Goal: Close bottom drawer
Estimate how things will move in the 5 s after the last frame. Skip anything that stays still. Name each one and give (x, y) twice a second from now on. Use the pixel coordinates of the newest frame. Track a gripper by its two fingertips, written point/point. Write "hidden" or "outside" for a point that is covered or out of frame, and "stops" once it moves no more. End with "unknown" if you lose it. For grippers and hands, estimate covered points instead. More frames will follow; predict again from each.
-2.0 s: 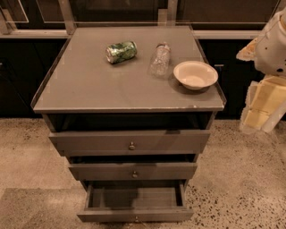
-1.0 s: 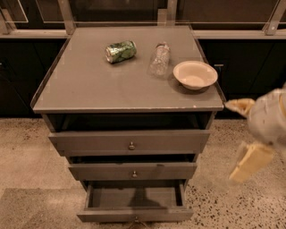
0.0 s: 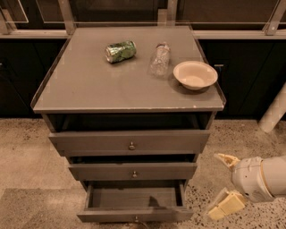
robot gripper: (214, 155)/(211, 217) (224, 168)/(215, 218) (227, 181)/(215, 218) (223, 191)/(214, 214) (215, 200)/(214, 205) (210, 203)/(209, 208) (200, 212)/(200, 216) (195, 220)/(196, 225) (194, 223)/(195, 227) (191, 225)/(192, 227) (188, 224)/(189, 227)

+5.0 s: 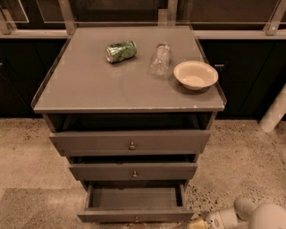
gray bottom drawer: (135, 202) (135, 202) (135, 202) (135, 201) (135, 201) (135, 200) (135, 197) (135, 195) (135, 194) (135, 191) (135, 187)
robot gripper: (188, 224)/(189, 227) (188, 223)/(189, 227) (185, 221)/(186, 225) (182, 219)/(182, 223) (181, 220)/(181, 224) (177, 218)/(178, 222) (175, 214)/(176, 217) (174, 210)/(175, 214) (174, 209)/(175, 213) (174, 205)/(175, 209) (173, 199)/(174, 203)

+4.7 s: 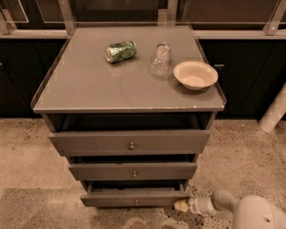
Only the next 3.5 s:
gray bottom drawer: (135, 190) (135, 185) (135, 183) stops
robot gripper: (174, 204)/(175, 208) (173, 197)/(174, 200) (173, 194)/(174, 197) (175, 193)/(176, 196) (183, 192)/(184, 195) (192, 191)/(192, 194) stops

